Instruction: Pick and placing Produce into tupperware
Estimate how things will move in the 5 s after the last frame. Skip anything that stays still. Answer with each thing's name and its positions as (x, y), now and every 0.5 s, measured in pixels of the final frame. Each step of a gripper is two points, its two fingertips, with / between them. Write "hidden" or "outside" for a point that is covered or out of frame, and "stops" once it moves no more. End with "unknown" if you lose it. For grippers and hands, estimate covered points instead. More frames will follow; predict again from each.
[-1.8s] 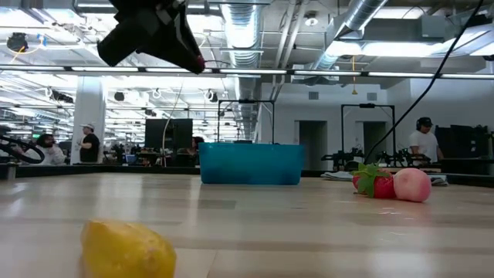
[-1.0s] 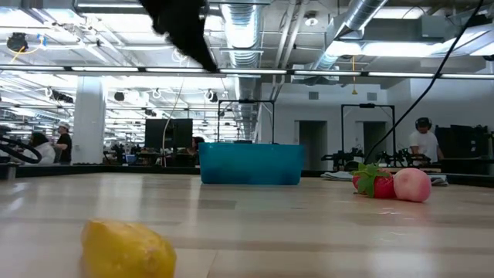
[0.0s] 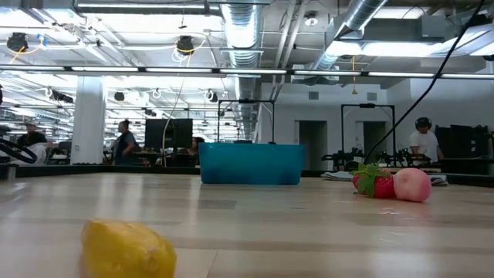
robot's left gripper: outside outside outside (219, 25)/(221, 20) (222, 91)/(225, 89) (224, 110)/(230, 105) (229, 103)/(236, 95) (230, 43)/(235, 28) (220, 22)/(224, 3) (213, 11)/outside (211, 8)/outside
robot's right gripper: outside outside/(349, 3) outside outside/(383, 14) outside/(383, 16) (382, 0)/(380, 20) (380, 3)/(379, 23) (391, 48)/(388, 66) (408, 91)/(404, 108) (422, 149)/(418, 161) (400, 162)/(399, 173)

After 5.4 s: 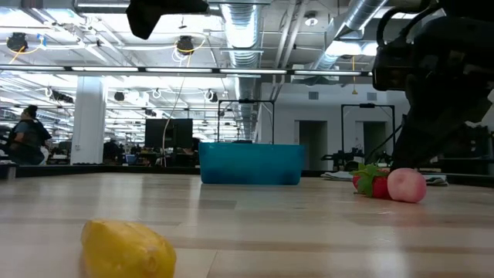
pink peach: (407, 185) (409, 186) (393, 169) (334, 86) (296, 28) (293, 22) (298, 37) (294, 47) (287, 55) (270, 83) (260, 126)
robot's left gripper: (208, 5)/outside (208, 3)/outside (209, 1)/outside (209, 1)/outside (208, 3)/outside (208, 3)/outside (208, 3)/outside (207, 7)/outside (208, 7)/outside outside outside
robot's right gripper: (394, 159)/(393, 172) (409, 190)/(409, 200) (388, 172)/(388, 180) (324, 49)/(327, 71) (285, 22)/(289, 41) (287, 6)/(287, 25) (289, 31)/(287, 41) (299, 49)/(298, 49) (292, 49)/(293, 50) (267, 85)/(269, 90) (254, 127)/(258, 130)

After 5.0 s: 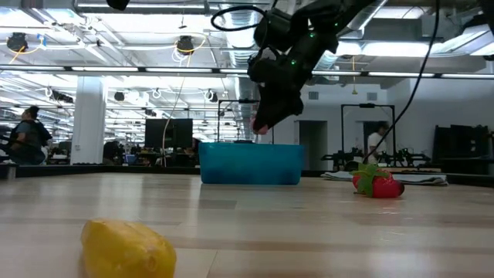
yellow squash: (127, 252) (127, 252) (127, 252) (127, 252) (127, 252) (127, 252) (119, 251) (90, 248) (109, 252) (168, 193) (209, 148)
robot's left gripper: outside outside (148, 3)/outside (118, 65)/(83, 40) (107, 130)/(28, 120) (139, 151)/(38, 151) (149, 198)/(22, 216) (161, 238)/(79, 263) outside (201, 224)/(200, 225) (245, 99)/(245, 99)
robot's right gripper: (254, 127)/(258, 130) (251, 118)/(260, 126) (248, 12)/(253, 35) outside outside outside outside outside outside outside outside

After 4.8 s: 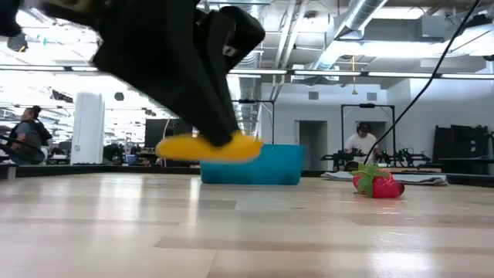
yellow squash: (209, 148) hidden hidden hidden hidden hidden (222, 5) (219, 56) (222, 95) (233, 110) hidden
robot's left gripper: (233, 149)/(233, 149) (247, 28)/(247, 28) outside outside outside outside outside (218, 55)/(218, 55) (234, 92)/(234, 92) (238, 105)/(238, 105) (238, 105)/(239, 103)
robot's right gripper: outside outside outside/(404, 11) (418, 24)/(416, 49) (420, 1)/(414, 31) outside/(416, 26) stops

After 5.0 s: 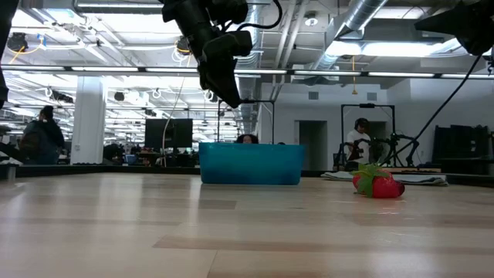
red strawberry with green leaves: (378, 184) (378, 184) (378, 184) (378, 184) (378, 184) (378, 184) (378, 184) (382, 184) (397, 185) (409, 186) (366, 142)
robot's left gripper: (237, 106)/(239, 103) (260, 42)/(259, 33) outside outside (153, 15)/(150, 2) (153, 15)/(149, 2) (153, 15)/(149, 2) (149, 9)/outside outside (147, 0)/outside (148, 2)/outside
robot's right gripper: outside/(415, 26) (414, 21)/(407, 49) (381, 56)/(378, 78) (363, 54)/(361, 73) (358, 84)/(356, 98) (391, 135)/(383, 142) (387, 163)/(378, 164) (375, 177)/(367, 177) (379, 185)/(373, 185) (379, 181)/(377, 181) (357, 155)/(357, 155)

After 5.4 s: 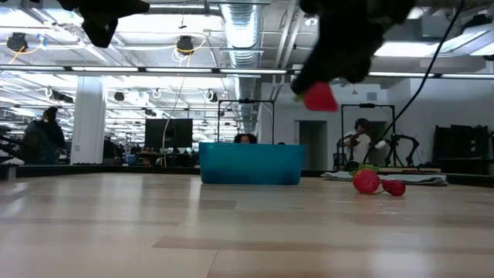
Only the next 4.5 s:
red strawberry with green leaves: (318, 96) (281, 30) (269, 4) hidden (302, 5) (312, 35) (310, 53) (283, 79) (251, 118) (232, 117)
robot's left gripper: (149, 4)/outside (150, 6)/outside (150, 8)/outside (150, 9)/outside (150, 10)/outside (150, 10)/outside (150, 10)/outside (150, 14)/outside (150, 18)/(148, 5) (149, 19)/(148, 5)
robot's right gripper: (297, 90)/(297, 91) (260, 24)/(260, 25) (263, 4)/(263, 5) outside outside (297, 28)/(297, 28) (301, 43)/(301, 42) (268, 70)/(269, 71) (238, 113)/(239, 114) (226, 110)/(231, 114)

